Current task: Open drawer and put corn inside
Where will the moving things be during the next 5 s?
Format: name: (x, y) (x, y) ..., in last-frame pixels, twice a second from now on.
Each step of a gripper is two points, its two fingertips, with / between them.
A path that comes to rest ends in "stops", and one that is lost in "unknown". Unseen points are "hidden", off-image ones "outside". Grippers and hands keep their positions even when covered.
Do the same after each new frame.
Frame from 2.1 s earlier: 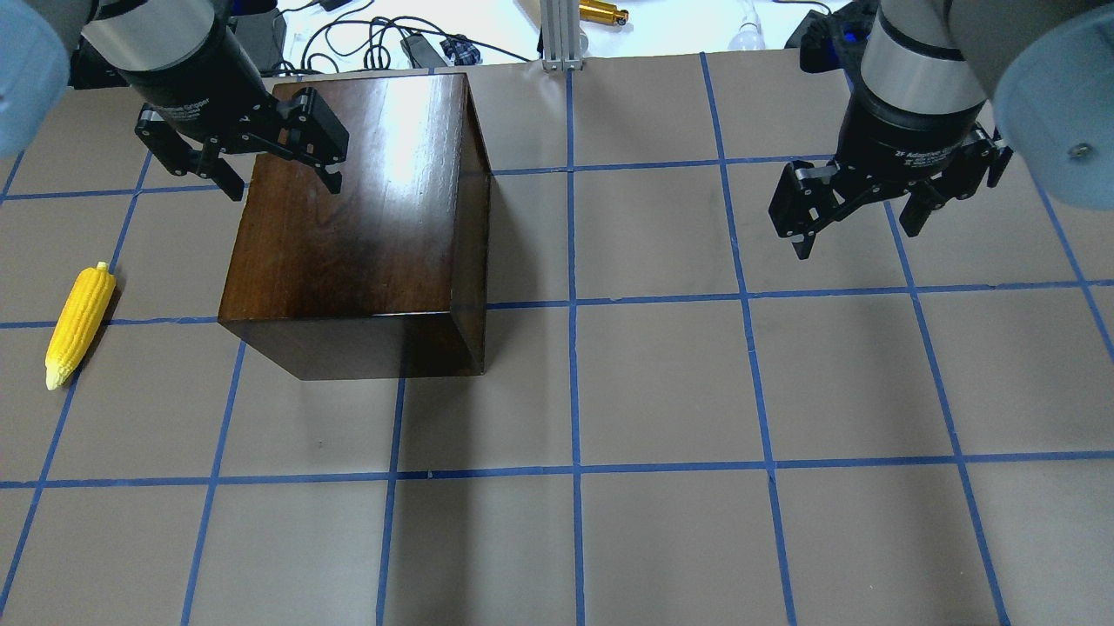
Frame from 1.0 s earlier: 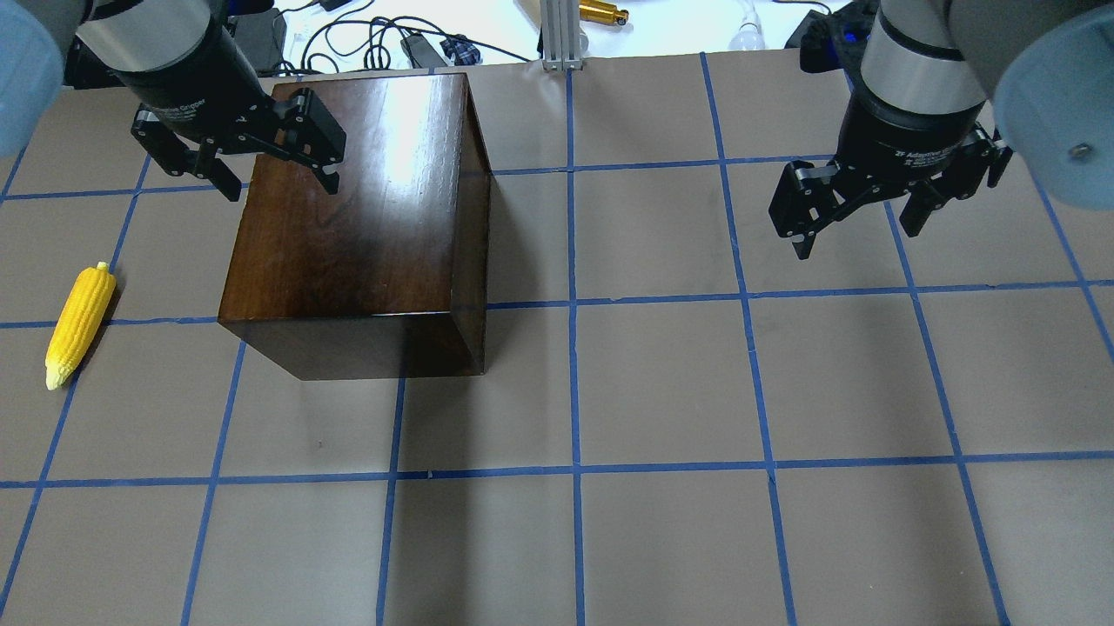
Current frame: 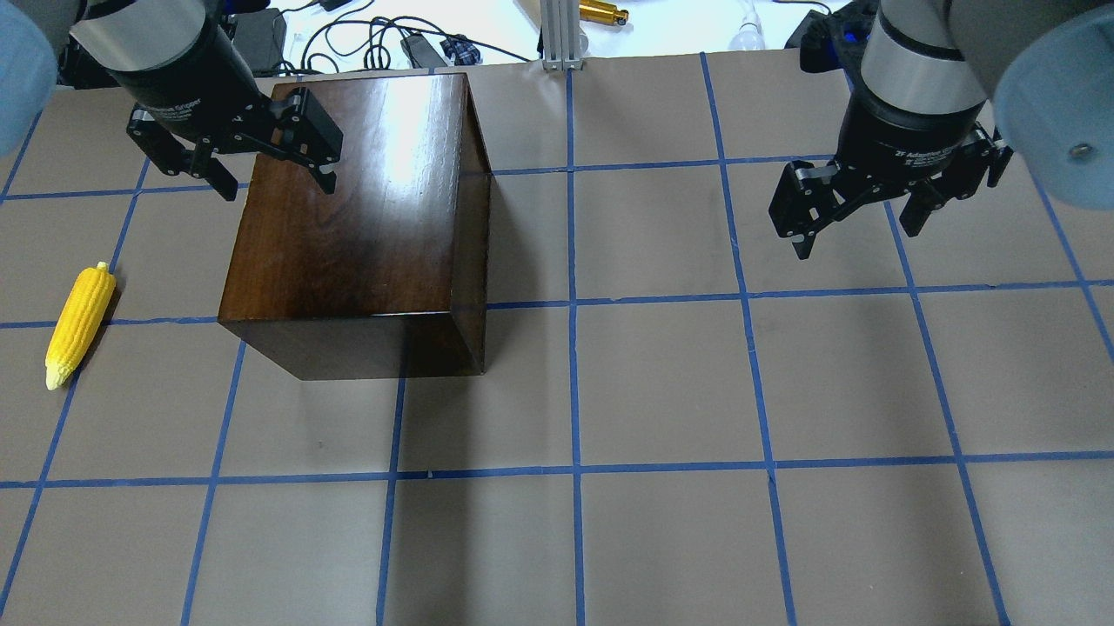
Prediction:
robot's left gripper: (238, 192)/(328, 185) (213, 187)/(304, 178) (86, 190)/(175, 172) outside/(70, 199) (12, 223)/(86, 213) (72, 237)/(135, 228) (130, 241)/(184, 229) (186, 222)/(227, 208) (210, 221)/(249, 206) (220, 229)/(258, 213) (225, 236)/(263, 220)

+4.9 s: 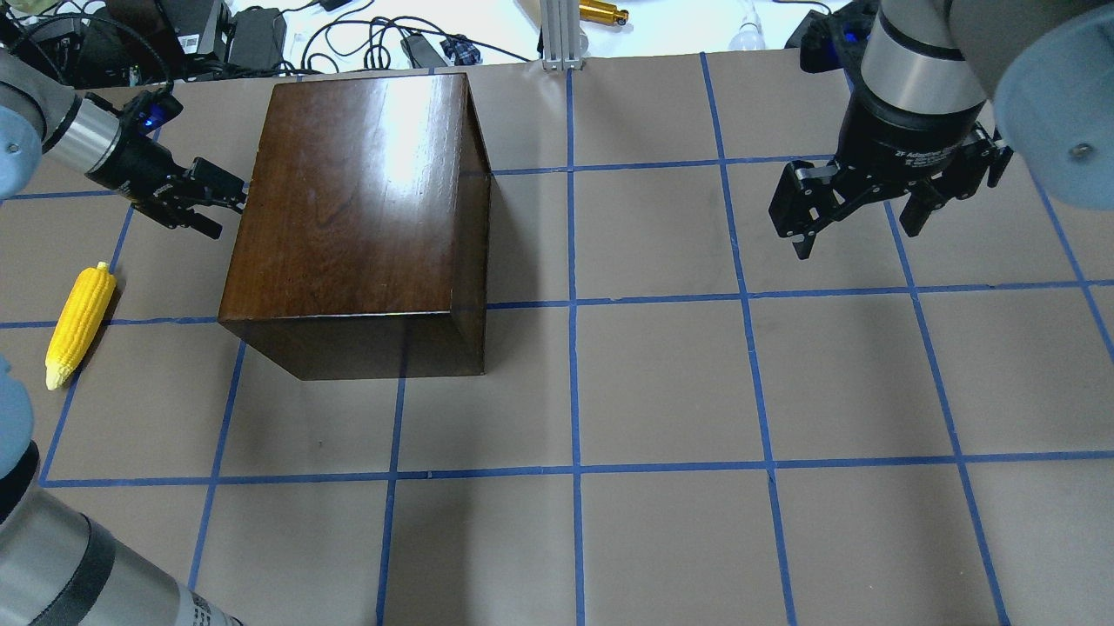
wooden drawer: hidden hidden (334, 221) (323, 222) (309, 222) (292, 223) (274, 224) (254, 226) (243, 228) stops
robot's left gripper: (224, 234)/(262, 219) (229, 239)/(266, 223) (223, 240)/(261, 224) (199, 249)/(239, 234) (182, 252)/(222, 236) (164, 256)/(203, 239) (149, 259)/(188, 242) (132, 263)/(171, 245) (120, 266)/(159, 248) (102, 251)/(143, 233) (47, 259)/(98, 249)

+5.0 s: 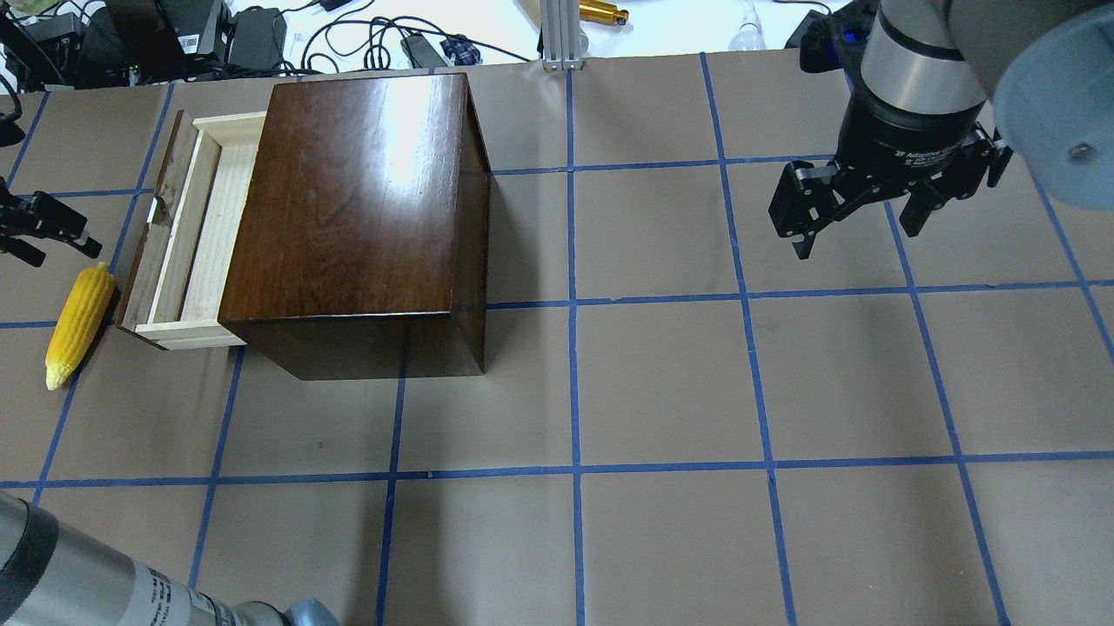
yellow corn cob: (80, 323) (80, 323) (80, 323) (80, 323) (80, 323) (73, 323) (64, 320) (62, 318) (42, 291) (28, 271) (88, 243)
robot's left gripper: (44, 260)/(96, 251) (18, 285)/(72, 284) (48, 306)/(99, 308) (65, 317)/(116, 319) (67, 316)/(116, 317) (78, 316)/(112, 317) (95, 317)/(100, 317) (94, 315)/(98, 316) (72, 300)/(74, 300) (77, 258)/(79, 258) (138, 223)/(141, 223)

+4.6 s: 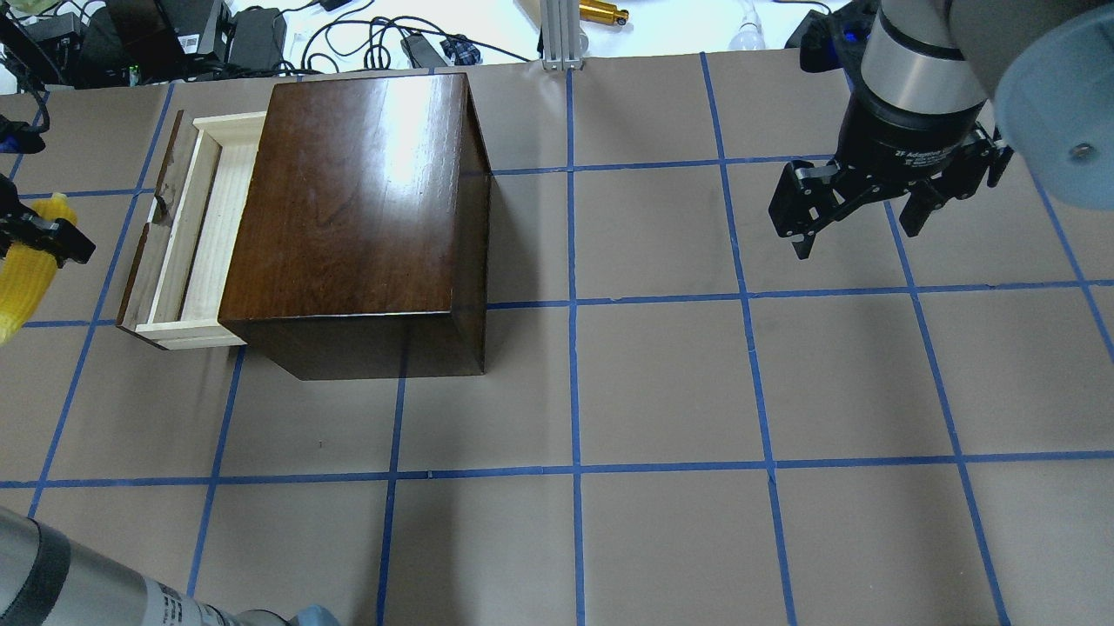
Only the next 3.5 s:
yellow corn cob: (28, 270) (105, 235) (159, 213) (172, 225) (193, 240) (215, 238) stops
robot's left gripper: (84, 248)/(87, 248) (156, 219)/(159, 219) (194, 217)/(197, 217) (176, 217)/(208, 214) (146, 207)/(214, 199) (181, 176)/(259, 169) (242, 192)/(333, 185) (265, 208)/(357, 201)

